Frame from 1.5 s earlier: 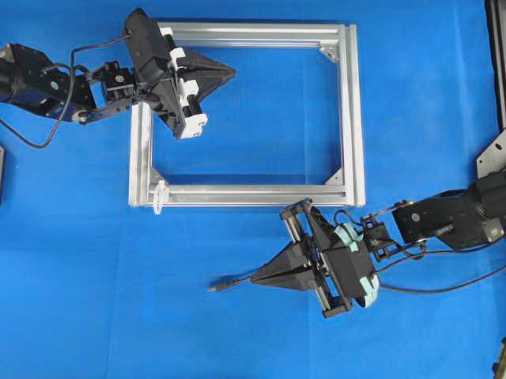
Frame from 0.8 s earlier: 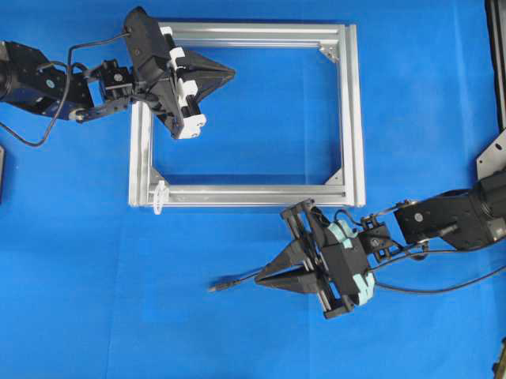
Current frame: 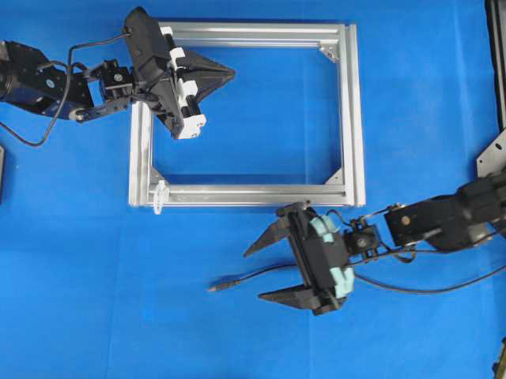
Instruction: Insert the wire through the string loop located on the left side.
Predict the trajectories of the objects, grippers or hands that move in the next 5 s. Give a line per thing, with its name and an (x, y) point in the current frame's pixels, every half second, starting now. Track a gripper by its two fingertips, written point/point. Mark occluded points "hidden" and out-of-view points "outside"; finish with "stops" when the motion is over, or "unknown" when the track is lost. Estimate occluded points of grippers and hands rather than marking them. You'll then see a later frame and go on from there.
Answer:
black wire with plug: (359, 278) (358, 277) (357, 276) (357, 275) (357, 272) (357, 270) (357, 268) (356, 268) (353, 241) (353, 221) (342, 222)
robot's right gripper: (263, 305)/(247, 253) (255, 303)/(242, 255) (250, 280)/(249, 278) (251, 279)/(250, 278) (254, 277)/(254, 276) (254, 277)/(254, 276) (254, 276)/(254, 275) (254, 276)/(254, 275) (250, 233)/(250, 232) (249, 194)/(249, 193) (220, 197)/(220, 196)

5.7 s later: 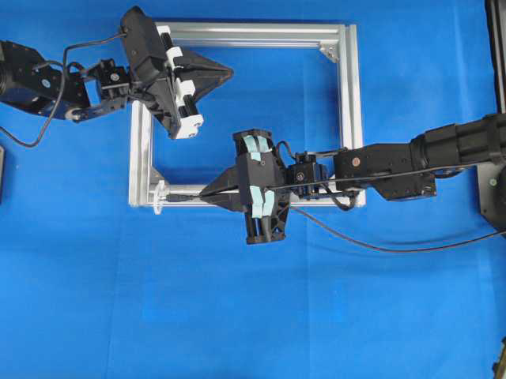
black wire with plug: (332, 231) (332, 231) (332, 231) (332, 231) (331, 230) (323, 231) (313, 233) stops
robot's left gripper: (233, 71)/(234, 74) (232, 71)/(233, 74) (232, 71)/(233, 74) (232, 71)/(233, 74) (232, 71)/(233, 74) (232, 71)/(233, 74) (232, 71)/(233, 74) (213, 74)/(214, 78) (133, 90)/(135, 93) (111, 104)/(112, 107) (112, 187)/(111, 191)
robot's right gripper: (203, 197)/(203, 196) (203, 198)/(203, 197) (203, 198)/(203, 197) (203, 198)/(203, 197) (203, 198)/(203, 197) (186, 199)/(186, 198) (166, 199)/(166, 198) stops

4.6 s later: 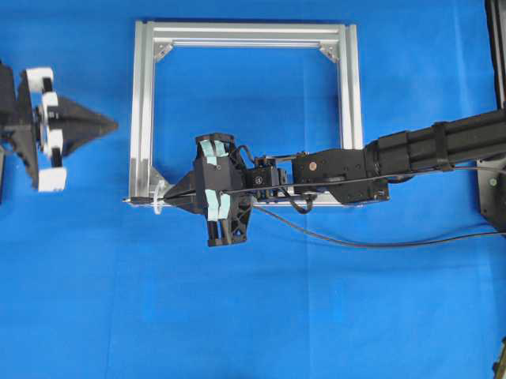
black wire with plug: (311, 234) (311, 234) (311, 234) (311, 234) (311, 234) (311, 234) (312, 235) (312, 236) (312, 237) (312, 240) (305, 242)
robot's left gripper: (114, 123)/(115, 126) (111, 194)/(110, 197) (116, 175)/(107, 219) (132, 177)/(123, 228) (150, 185)/(142, 234) (151, 186)/(143, 233) (150, 194)/(145, 225) (148, 205)/(147, 212) (149, 204)/(147, 211) (149, 203)/(148, 211) (142, 203)/(140, 211)
robot's right gripper: (166, 199)/(166, 198) (166, 199)/(166, 198) (166, 199)/(166, 198) (166, 199)/(166, 198) (166, 199)/(166, 198) (166, 199)/(166, 198) (166, 199)/(166, 198) (166, 202)/(166, 201) (166, 202)/(166, 201) (167, 224)/(168, 173) (170, 224)/(171, 172)

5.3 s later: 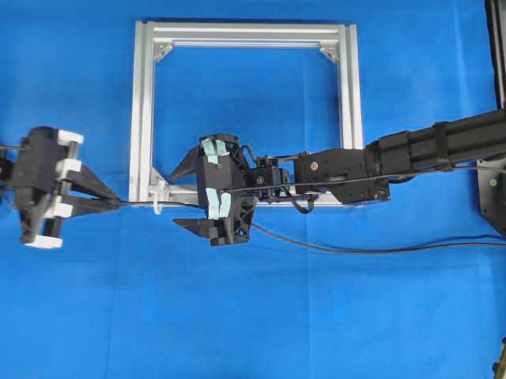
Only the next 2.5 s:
black wire with plug: (299, 243) (282, 242) (280, 243) (281, 243) (292, 238) (292, 238)
robot's left gripper: (119, 201)/(118, 209) (79, 196)/(77, 204) (74, 196)/(72, 204) (75, 194)/(72, 206) (79, 174)/(71, 214) (79, 167)/(70, 208)
robot's right gripper: (171, 224)/(172, 173) (171, 225)/(172, 173) (171, 224)/(172, 173) (171, 224)/(172, 173) (171, 224)/(172, 173) (166, 217)/(167, 161)

